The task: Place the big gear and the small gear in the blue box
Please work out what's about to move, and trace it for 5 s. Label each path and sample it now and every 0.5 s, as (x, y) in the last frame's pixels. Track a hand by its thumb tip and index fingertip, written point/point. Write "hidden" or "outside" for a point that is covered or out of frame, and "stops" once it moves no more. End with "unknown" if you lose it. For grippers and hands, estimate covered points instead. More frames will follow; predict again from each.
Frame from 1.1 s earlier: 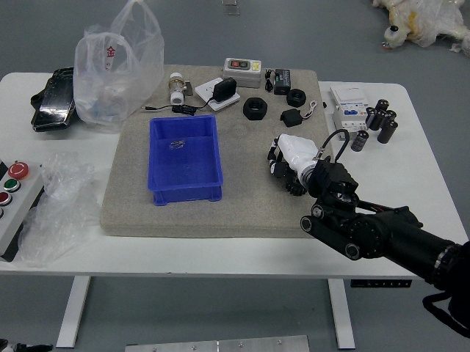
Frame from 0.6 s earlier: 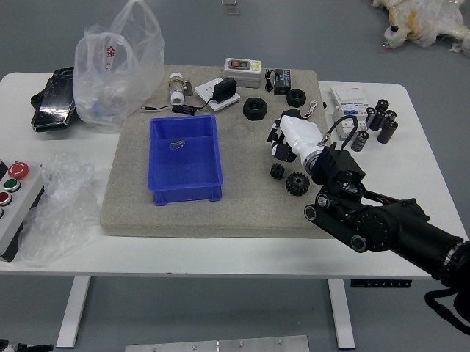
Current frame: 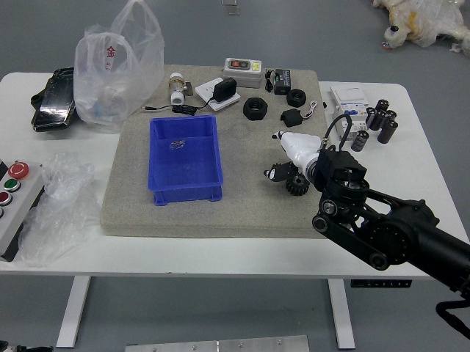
small black gear: (278, 171) (278, 171) (278, 174) (263, 158) (218, 142) (189, 165) hidden hidden hidden hidden hidden
white and black robot hand: (265, 173)/(273, 136) (268, 184)/(274, 151) (278, 188)/(276, 165) (264, 174)/(260, 150) (222, 160)/(213, 136) (192, 168)/(183, 134) (239, 164)/(244, 118) (277, 172)/(289, 128) (285, 187)/(294, 147) (288, 198)/(291, 166) (289, 199)/(292, 177)

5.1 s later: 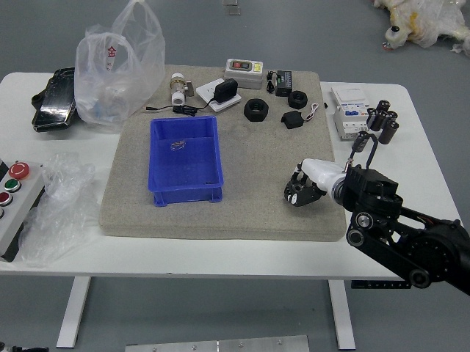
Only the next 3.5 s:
big black gear: (296, 192) (254, 142) (202, 149) (179, 165) (166, 158) stops
white and black robot hand: (289, 199)/(292, 179) (248, 153)/(250, 129) (196, 161)/(198, 134) (195, 156)/(197, 108) (234, 112)/(249, 64) (365, 86)/(364, 56) (446, 74)/(431, 65) (444, 74)/(426, 72)

